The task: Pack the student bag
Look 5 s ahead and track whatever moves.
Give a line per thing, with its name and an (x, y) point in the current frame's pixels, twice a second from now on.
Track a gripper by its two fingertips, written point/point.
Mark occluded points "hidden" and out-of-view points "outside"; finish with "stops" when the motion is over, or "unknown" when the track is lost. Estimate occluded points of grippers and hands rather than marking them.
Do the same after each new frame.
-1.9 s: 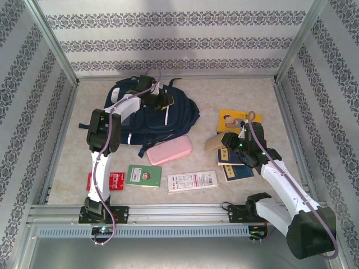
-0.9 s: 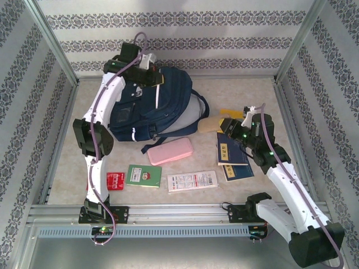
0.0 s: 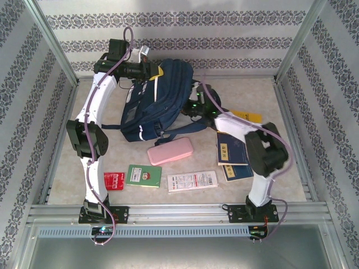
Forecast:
navy blue backpack: (164, 103) (167, 101) (165, 101) (164, 106) (162, 110) stops
flat red packet: (105, 181) (105, 181) (105, 181) (105, 181) (105, 181) (105, 181) (109, 176) (114, 168) (116, 165) stops
robot's left gripper: (162, 73)/(162, 73) (164, 70)/(164, 70) (159, 70)/(159, 70) (164, 79)/(168, 75) (126, 99)/(140, 92) (97, 168)/(111, 152) (110, 177)/(118, 159) (116, 167)/(122, 150) (103, 170)/(111, 151) (105, 173)/(112, 155) (106, 173)/(113, 155)
robot's right gripper: (170, 102)/(173, 104) (149, 100)/(160, 108) (167, 94)/(181, 100) (202, 98)/(219, 106) (195, 118)/(216, 118) (136, 150)/(150, 143) (130, 152)/(143, 150) (129, 148)/(142, 147) (124, 148)/(136, 146) (119, 153)/(131, 150) (118, 155)/(129, 154)

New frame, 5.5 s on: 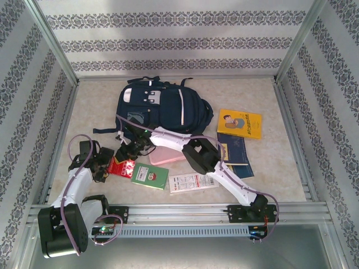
navy blue backpack: (162, 112) (162, 112) (162, 112) (162, 112) (162, 112) (164, 112) (166, 112) (162, 105) (164, 104) (167, 103) (168, 100)
flat red packet: (117, 166) (127, 148) (160, 124) (215, 121) (233, 121) (232, 121) (230, 121) (217, 113) (199, 111) (187, 112) hidden
robot's left gripper: (106, 173)/(112, 155) (101, 157)/(108, 139) (112, 131)/(126, 119) (169, 108)/(183, 103) (180, 106)/(191, 101) (187, 108)/(194, 105) (189, 106)/(190, 106) (172, 81)/(172, 81) (170, 81)/(170, 81) (168, 78)/(168, 78) (164, 71)/(164, 71)
robot's right gripper: (117, 163)/(121, 163) (122, 155)/(123, 155) (165, 117)/(166, 117) (227, 115)/(227, 115) (237, 122)/(237, 122) (233, 122)/(233, 122) (231, 122)/(232, 122) (221, 115)/(222, 115) (197, 104)/(198, 104) (181, 105)/(181, 105) (153, 105)/(158, 108)

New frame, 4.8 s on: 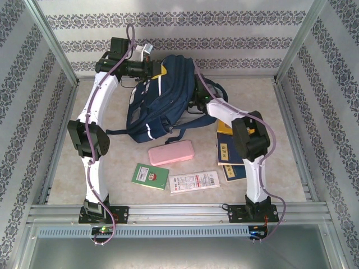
navy blue backpack: (169, 101) (168, 99) (162, 99) (153, 104) (144, 111) (144, 114) stops
pink pencil case: (171, 153) (171, 153) (171, 153) (171, 153) (171, 153) (171, 153) (171, 153) (171, 153) (171, 153) (173, 146) (174, 134)
robot's left gripper: (165, 72)/(165, 72) (157, 68)/(157, 68) (154, 71)/(154, 71) (149, 76)/(149, 76) (149, 94)/(155, 90) (136, 109)/(145, 103) (136, 126)/(144, 121) (137, 125)/(145, 120) (137, 124)/(145, 119) (132, 122)/(143, 116) (147, 125)/(157, 118)
robot's right gripper: (165, 101)/(165, 102) (152, 104)/(162, 109) (172, 98)/(185, 101) (186, 98)/(200, 95) (169, 136)/(179, 123) (179, 160)/(178, 140) (178, 157)/(176, 139) (178, 160)/(176, 143) (177, 160)/(174, 144) (179, 153)/(179, 136) (180, 144)/(185, 126)

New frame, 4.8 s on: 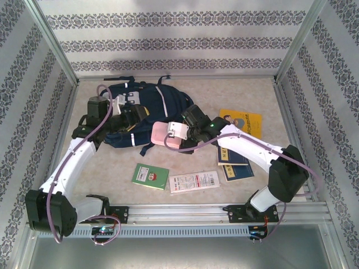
pink pencil case: (174, 136) (172, 130) (170, 123) (168, 117) (167, 114) (170, 109) (175, 109) (177, 108) (190, 108) (210, 112) (229, 122)
robot's left gripper: (138, 122)/(148, 114) (156, 130)/(164, 124) (163, 126)/(166, 124) (153, 120)/(156, 117) (154, 120)/(155, 116) (156, 114)/(157, 111) (159, 115)/(160, 111) (162, 113)/(163, 109) (163, 116)/(165, 109) (160, 102)/(171, 95) (159, 100)/(169, 94)
robot's right gripper: (181, 147)/(184, 129) (179, 140)/(185, 122) (179, 138)/(187, 119) (185, 130)/(198, 113) (210, 109)/(227, 111) (198, 106)/(201, 118) (193, 105)/(193, 114) (194, 105)/(193, 111) (194, 106)/(194, 110) (229, 114)/(231, 118) (237, 122)/(240, 126)

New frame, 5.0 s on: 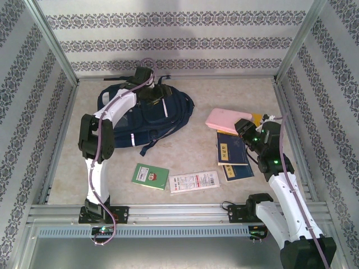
navy blue backpack: (144, 114) (144, 114) (145, 114) (158, 108) (170, 102) (174, 104) (178, 106) (179, 106) (179, 104) (170, 107) (158, 111)
pink pencil case: (229, 122) (228, 124) (226, 127) (229, 121) (233, 116) (216, 112) (200, 108) (191, 99) hidden hidden hidden
robot's left gripper: (159, 100)/(169, 94) (163, 100)/(169, 96) (168, 100)/(169, 99) (174, 82)/(175, 82) (168, 75)/(169, 75) (170, 77)/(170, 77) (172, 77)/(172, 76) (174, 76)/(174, 75) (169, 72)/(169, 72) (158, 70)/(158, 70) (166, 84)/(166, 84)
robot's right gripper: (237, 122)/(240, 126) (236, 124)/(239, 128) (234, 126)/(237, 130) (235, 126)/(239, 130) (238, 117)/(243, 120) (230, 112)/(234, 114) (206, 109)/(209, 112) (193, 99)/(197, 102) (170, 94)/(183, 103) (185, 92)/(202, 96) (190, 126)/(205, 125)

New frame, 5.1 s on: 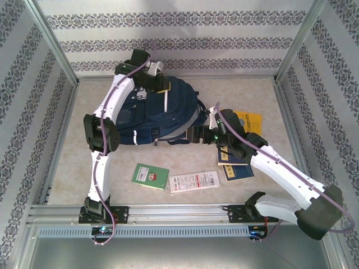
small green notebook: (150, 177) (150, 177) (150, 177) (150, 176) (146, 175) (144, 173) stops
robot's left gripper: (167, 89)/(169, 88) (149, 102)/(158, 99) (159, 164)/(169, 163) (176, 182)/(187, 184) (169, 182)/(180, 184) (172, 182)/(182, 183) stops
robot's right gripper: (188, 132)/(204, 131) (185, 149)/(200, 146) (201, 169)/(219, 172) (211, 169)/(227, 175) (205, 170)/(222, 175) (202, 173)/(220, 177) (209, 179)/(225, 184) (210, 182)/(224, 189) (212, 181)/(224, 189) (212, 177)/(219, 184) (211, 176)/(217, 181)

